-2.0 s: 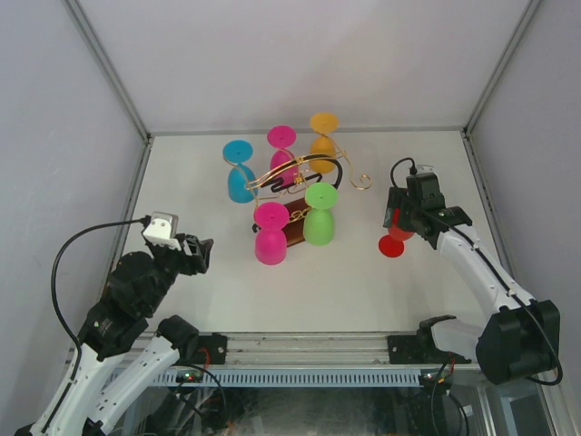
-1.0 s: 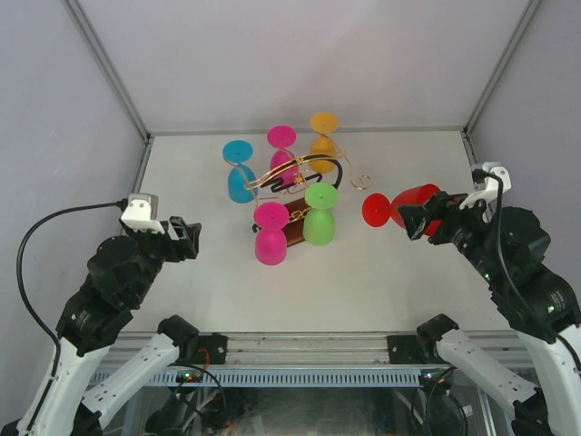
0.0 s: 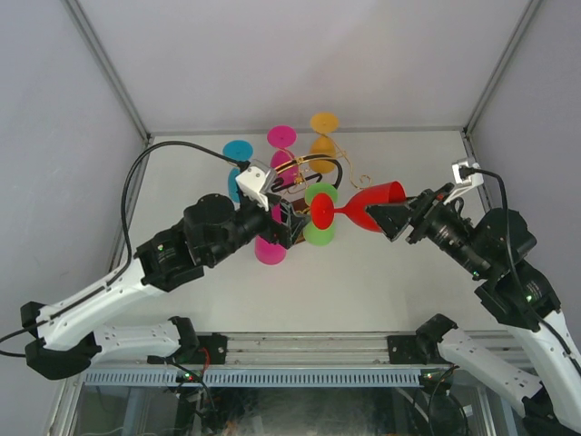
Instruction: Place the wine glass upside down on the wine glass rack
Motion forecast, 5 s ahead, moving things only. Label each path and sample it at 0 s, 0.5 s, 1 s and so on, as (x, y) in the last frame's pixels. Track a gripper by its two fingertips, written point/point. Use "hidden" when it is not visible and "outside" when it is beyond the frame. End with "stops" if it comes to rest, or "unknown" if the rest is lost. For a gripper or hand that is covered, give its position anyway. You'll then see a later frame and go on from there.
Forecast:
red wine glass: (365, 208) (354, 208) (354, 207) (353, 213) (341, 230) (321, 257) (323, 267) stops
robot's left gripper: (282, 199)/(309, 216) (295, 200)/(318, 215) (303, 204)/(313, 210) (311, 206)/(311, 206) (291, 204)/(291, 204) (281, 223)/(281, 223) (291, 233)/(291, 233) (294, 234)/(294, 234) (292, 231)/(292, 231) stops
robot's right gripper: (366, 205)/(384, 200) (356, 206)/(372, 199) (358, 205)/(374, 198) (360, 209)/(374, 201) (370, 225)/(391, 209) (386, 240)/(414, 217) (330, 241)/(342, 225) (304, 248)/(310, 240) (302, 245)/(304, 242) (303, 243)/(304, 241) (298, 245)/(300, 241)

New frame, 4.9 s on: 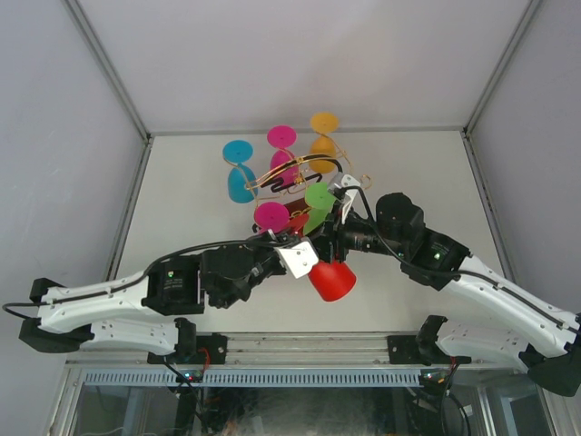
red wine glass: (325, 266) (323, 268) (340, 251) (362, 238) (388, 226) (409, 214) (403, 199) (390, 195) (377, 192) (368, 191) (363, 194)
robot's left gripper: (292, 229)/(292, 229) (290, 225)/(294, 232) (284, 214)/(302, 241) (246, 192)/(277, 218) (219, 196)/(250, 214) (217, 220)/(245, 234) (208, 216)/(239, 229) (183, 216)/(215, 218) (179, 216)/(211, 219) stops
robot's right gripper: (297, 246)/(301, 241) (300, 242)/(301, 241) (319, 223)/(320, 222) (358, 206)/(359, 205) (400, 190)/(402, 190) (412, 190)/(413, 190) (406, 175)/(407, 175) (388, 172)/(389, 172) (376, 170)/(378, 169) (364, 170)/(365, 169) (358, 173)/(359, 172)

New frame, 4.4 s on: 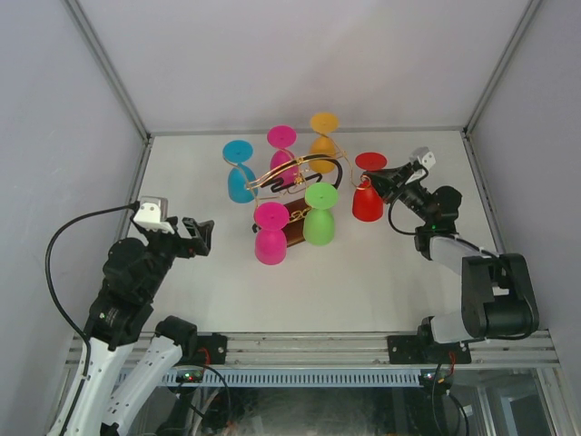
red wine glass: (369, 191) (363, 194) (358, 196) (355, 200) (354, 204) (353, 207) (349, 210) (345, 215) (340, 220) (337, 226) (335, 230)
gold wire rack with wooden base: (292, 197) (292, 198) (292, 200) (291, 201) (291, 203) (291, 204) (289, 205) (288, 207) (286, 209) stops
orange wine glass: (323, 144) (324, 146) (325, 149) (327, 151) (328, 153) (330, 155) (332, 157) (333, 160) (334, 164) (336, 166) (337, 169)
pink wine glass: (271, 233) (268, 234) (265, 235) (262, 235) (260, 236) (256, 236) (252, 235) (246, 235) (240, 234) (237, 233) (233, 231)
green wine glass: (320, 214) (317, 217) (315, 219) (313, 221) (312, 223) (309, 225) (305, 227) (300, 230) (294, 232) (290, 234) (287, 235)
robot's right gripper: (366, 170)/(367, 169) (359, 172)/(360, 171) (352, 177)/(353, 176) (350, 186)/(350, 184) (352, 189)/(353, 187) (349, 192)/(350, 190) (347, 196)/(348, 195) (341, 203)/(342, 201) (335, 210)/(335, 208) (331, 217)/(331, 215) (329, 222)/(329, 219)

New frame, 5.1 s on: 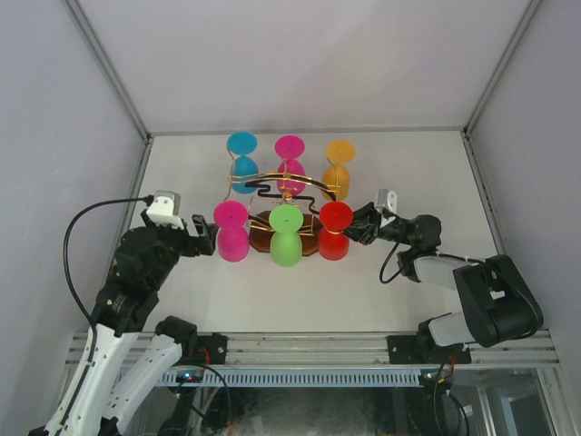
red wine glass: (334, 231) (334, 231) (333, 233) (333, 235) (333, 238) (341, 242) (340, 245) (340, 243) (343, 239) stops
robot's left gripper: (185, 221)/(217, 224) (185, 221)/(217, 224) (186, 221)/(217, 224) (187, 221)/(218, 224) (187, 221)/(218, 224) (188, 221)/(219, 225) (189, 220)/(220, 224) (190, 220)/(220, 224) (190, 219)/(220, 223) (188, 219)/(220, 222) (173, 221)/(207, 221)
robot's right gripper: (328, 223)/(328, 220) (327, 224)/(327, 221) (328, 224)/(328, 221) (328, 224)/(329, 222) (325, 226)/(327, 224) (334, 229)/(335, 226) (331, 234)/(333, 231) (338, 234)/(339, 232) (341, 222)/(343, 220) (336, 231)/(349, 219) (353, 240)/(381, 222)

